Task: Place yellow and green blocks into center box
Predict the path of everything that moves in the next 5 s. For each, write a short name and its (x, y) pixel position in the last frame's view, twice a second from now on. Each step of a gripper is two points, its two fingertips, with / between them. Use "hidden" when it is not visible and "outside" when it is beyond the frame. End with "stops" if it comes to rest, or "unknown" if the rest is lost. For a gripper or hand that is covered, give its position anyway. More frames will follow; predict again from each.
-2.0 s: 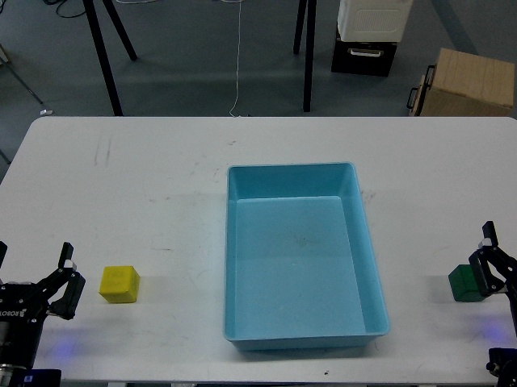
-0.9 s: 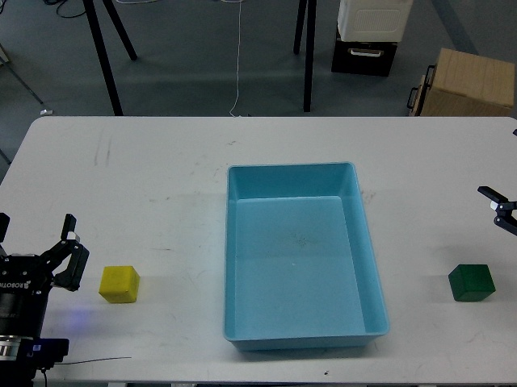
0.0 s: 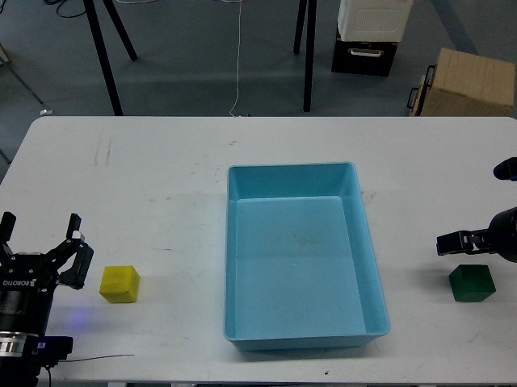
green cube: (472, 283) (472, 283) (467, 285) (444, 250) (310, 222) (288, 251) (275, 261) (271, 264) stops
robot's left gripper: (17, 214)/(78, 217) (18, 214)/(79, 217) (25, 218)/(84, 222) (25, 219)/(85, 222) (25, 218)/(84, 222) (24, 219)/(84, 222) (26, 219)/(85, 223) (26, 220)/(85, 223) (34, 213)/(93, 217) (43, 213)/(101, 218) (38, 210)/(96, 215)
robot's right gripper: (439, 246)/(486, 246) (448, 268)/(494, 269) (453, 278)/(466, 278) (443, 239)/(443, 239) (302, 216)/(303, 216) (265, 230)/(310, 232) (271, 222)/(315, 226) (268, 125)/(308, 146) outside/(345, 7) outside/(512, 44) outside/(484, 225)

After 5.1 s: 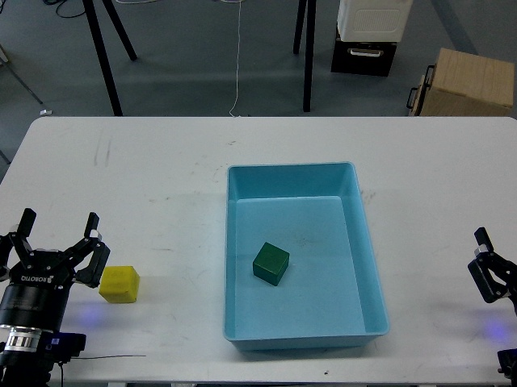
robot's left gripper: (38, 211)/(96, 216) (37, 202)/(96, 209) (11, 142)/(75, 149) outside/(66, 101) (42, 5)/(72, 79) (227, 112)/(200, 151) (171, 217)/(123, 210) (131, 259)/(85, 259) (138, 270)/(94, 274) (143, 280)/(118, 281) (111, 277)/(111, 277)
robot's right gripper: outside/(484, 230) outside/(489, 231) outside/(500, 239) outside/(506, 237) outside/(502, 229) outside/(503, 228) outside/(503, 232) outside/(500, 236) outside/(501, 242) stops

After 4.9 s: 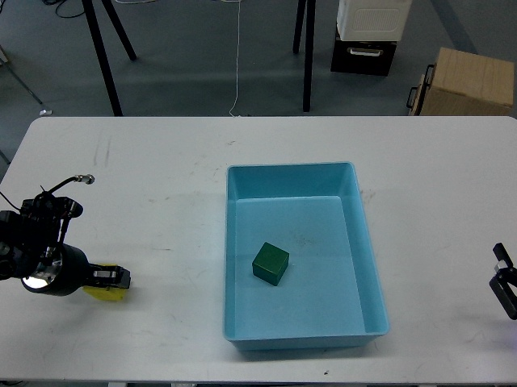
yellow cube: (105, 282) (167, 275) (228, 269) (279, 260) (288, 257) (299, 271) (313, 289) stops
robot's left gripper: (115, 281)/(115, 281) (173, 168)/(173, 168) (268, 222)/(268, 222) (287, 261)/(280, 256) (307, 259)/(276, 243) (323, 248)/(282, 228) (359, 77)/(312, 94) outside outside outside/(42, 155) (19, 215)/(85, 227)
robot's right gripper: outside/(501, 245) outside/(504, 246) outside/(507, 247) outside/(507, 252) outside/(505, 257) outside/(505, 258) outside/(503, 254) outside/(496, 244) outside/(486, 238) outside/(478, 241) (515, 247)/(460, 260)

